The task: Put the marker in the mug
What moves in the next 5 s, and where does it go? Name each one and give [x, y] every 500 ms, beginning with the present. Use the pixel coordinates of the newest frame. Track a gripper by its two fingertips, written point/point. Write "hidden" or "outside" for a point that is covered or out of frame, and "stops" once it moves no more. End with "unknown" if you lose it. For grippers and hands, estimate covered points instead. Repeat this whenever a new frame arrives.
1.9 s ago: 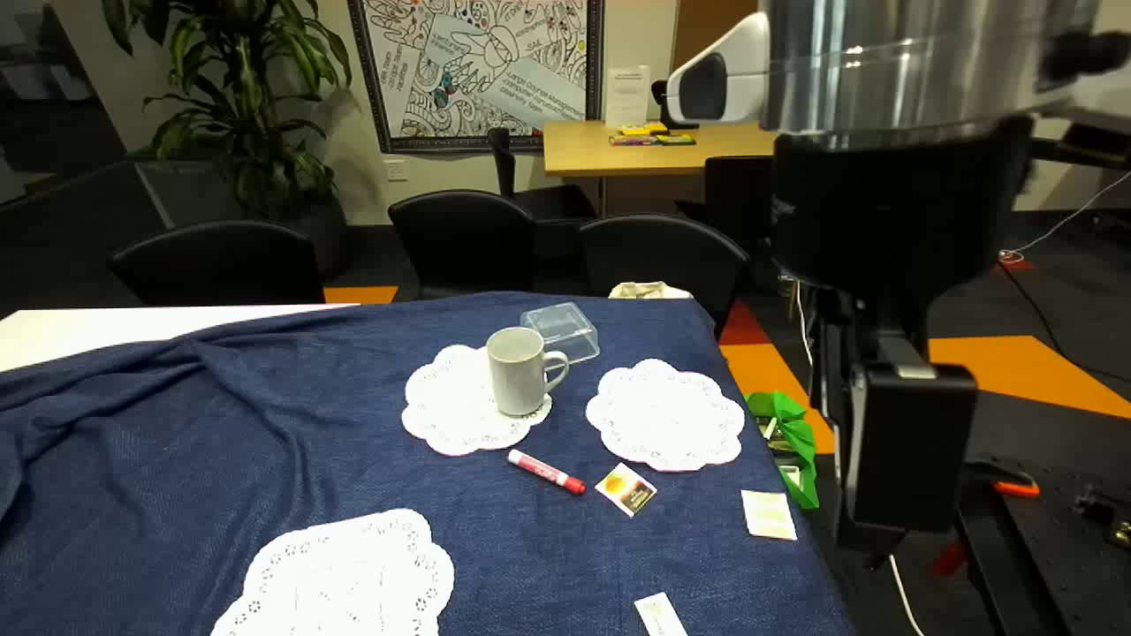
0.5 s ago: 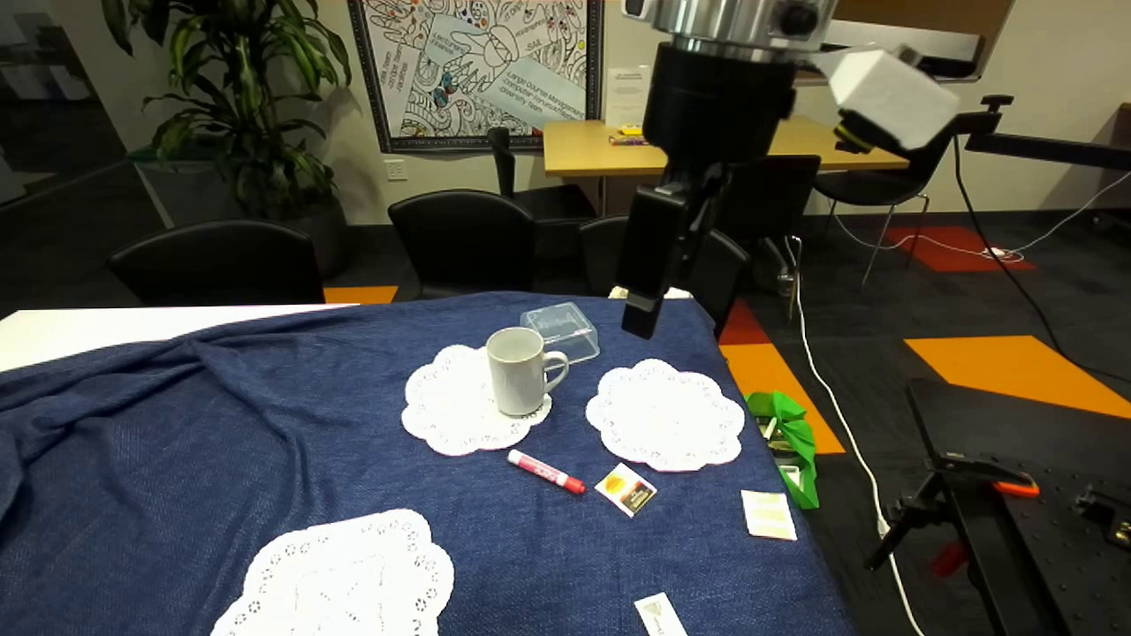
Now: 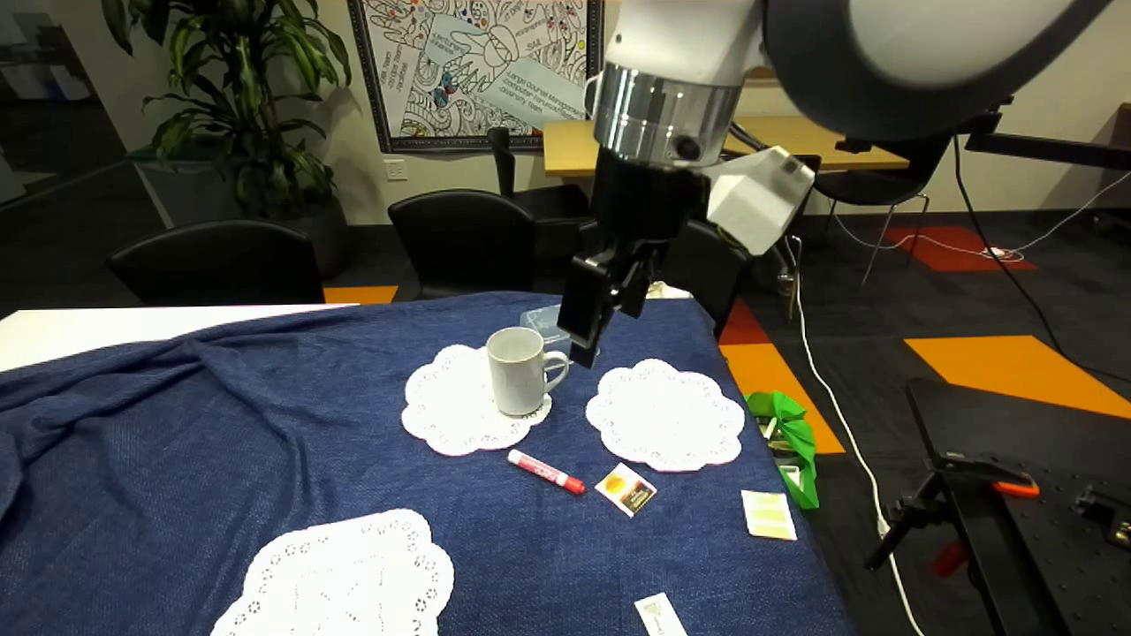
gripper: [625, 312]/[581, 357] [615, 342]/[571, 382] [622, 377]/[581, 418] [617, 378]/[576, 418] [592, 397]/[551, 437] [570, 415]/[530, 455] [566, 432]/[528, 473] [564, 442]/[531, 479] [559, 457]/[538, 481] [548, 467]/[540, 476] [545, 457]/[537, 466]

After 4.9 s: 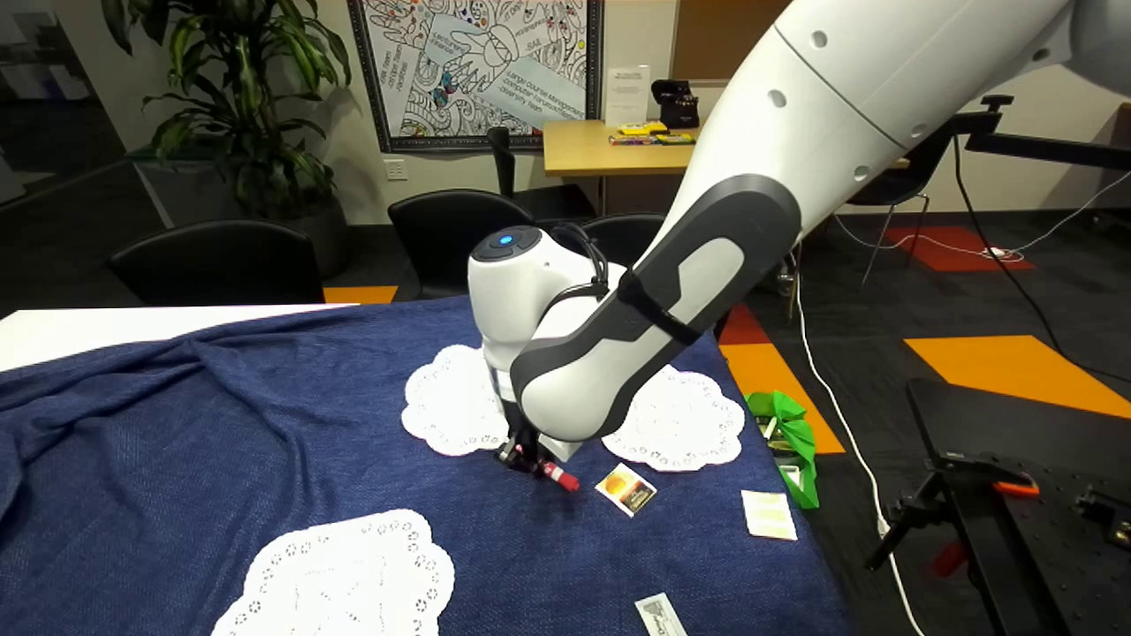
red and white marker: [541, 463] [534, 421] [530, 398] [527, 377] [523, 355] [516, 332] hidden hidden hidden hidden hidden
gripper: [545, 460]/[537, 469] [541, 421]/[532, 430] [530, 385]/[520, 394] [538, 372]/[528, 381] [529, 353]/[518, 360] [524, 321]/[512, 326] [519, 298]/[507, 301] [513, 292]/[500, 292] [515, 294]/[503, 294] [524, 306]/[513, 307] [531, 313]/[506, 314]

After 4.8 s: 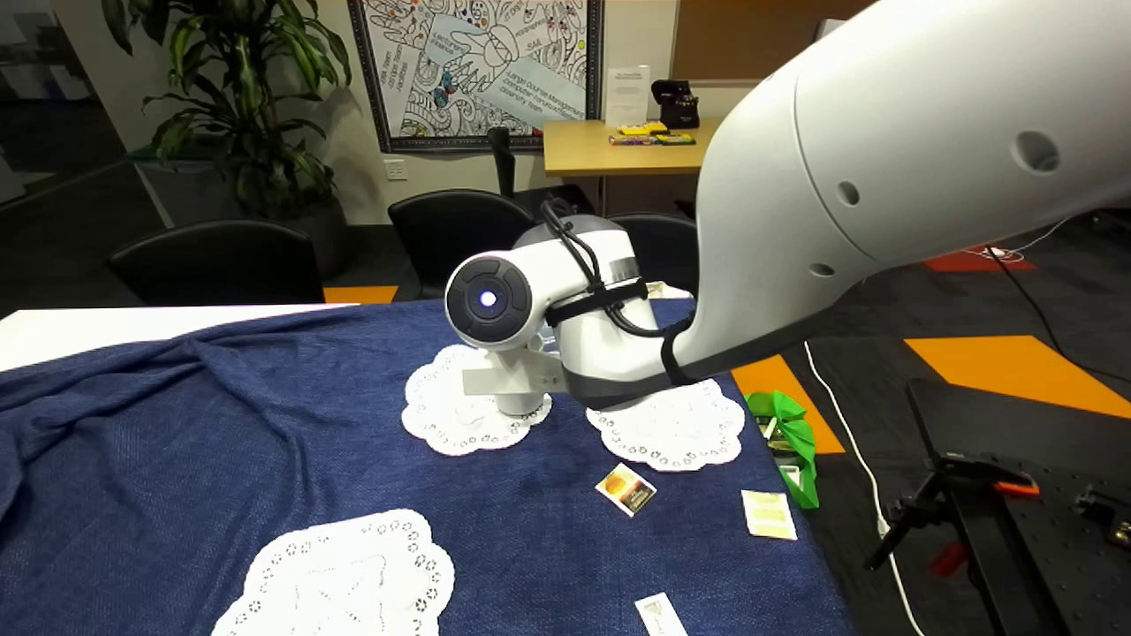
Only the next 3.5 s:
gripper: [526, 311]/[513, 312] [538, 312]/[495, 315] [537, 264]/[478, 264] [551, 215]/[488, 208] [546, 220]/[480, 213] [541, 231]/[473, 231] [538, 254]/[470, 264] [551, 288]/[485, 309]

